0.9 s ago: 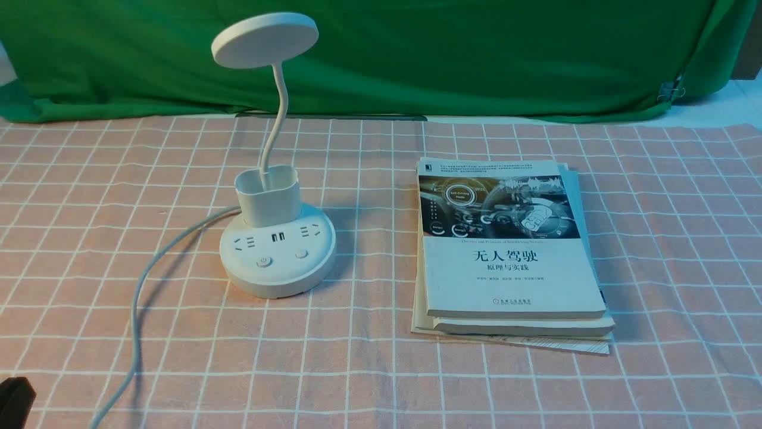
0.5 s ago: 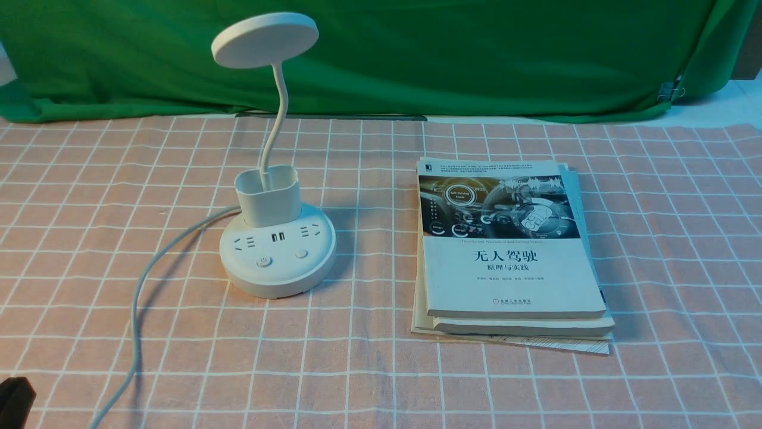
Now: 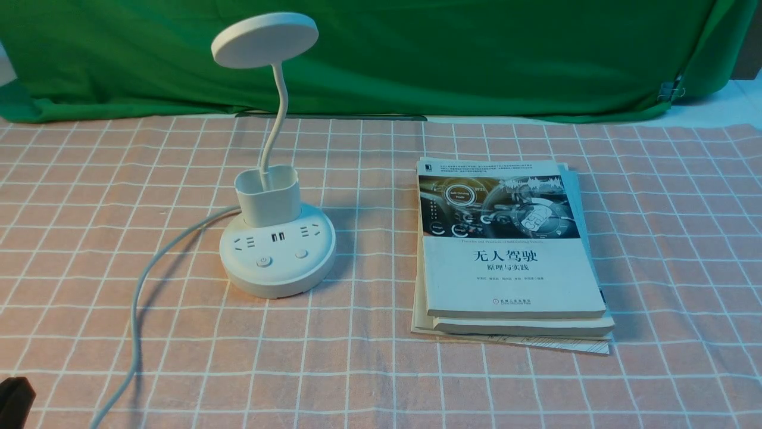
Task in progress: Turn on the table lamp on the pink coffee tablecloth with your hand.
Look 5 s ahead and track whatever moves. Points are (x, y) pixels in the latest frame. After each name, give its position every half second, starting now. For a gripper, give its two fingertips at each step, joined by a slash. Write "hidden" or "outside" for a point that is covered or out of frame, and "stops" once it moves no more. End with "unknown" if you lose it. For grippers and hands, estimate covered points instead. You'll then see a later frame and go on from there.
robot's left gripper: (6, 388)/(7, 388) outside outside outside (259, 270)/(259, 270) (324, 250)/(324, 250) (326, 248)/(326, 248) (323, 243)/(323, 243) (324, 250)/(325, 250) (332, 252)/(332, 252) (319, 254)/(320, 254)

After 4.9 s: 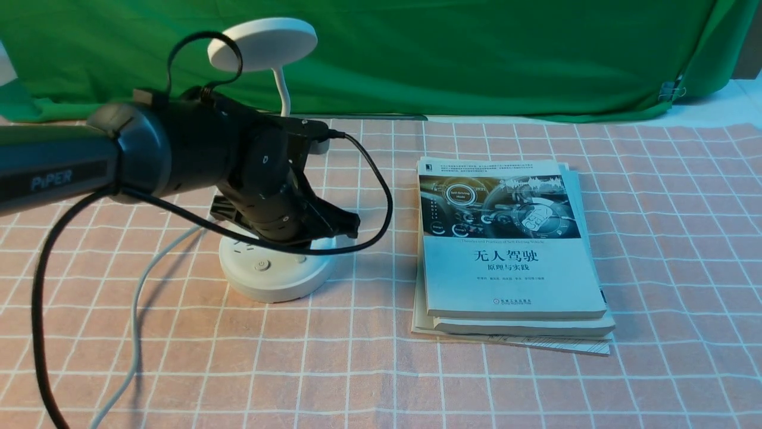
robot's left gripper: (322, 248)/(323, 248) (320, 263)/(321, 263) (333, 263)/(334, 263) (340, 244)/(341, 244) (313, 254)/(313, 254) (132, 239)/(132, 239) (77, 239)/(78, 239) (74, 286)/(75, 286) outside (0, 386)/(1, 386) outside/(1, 383)

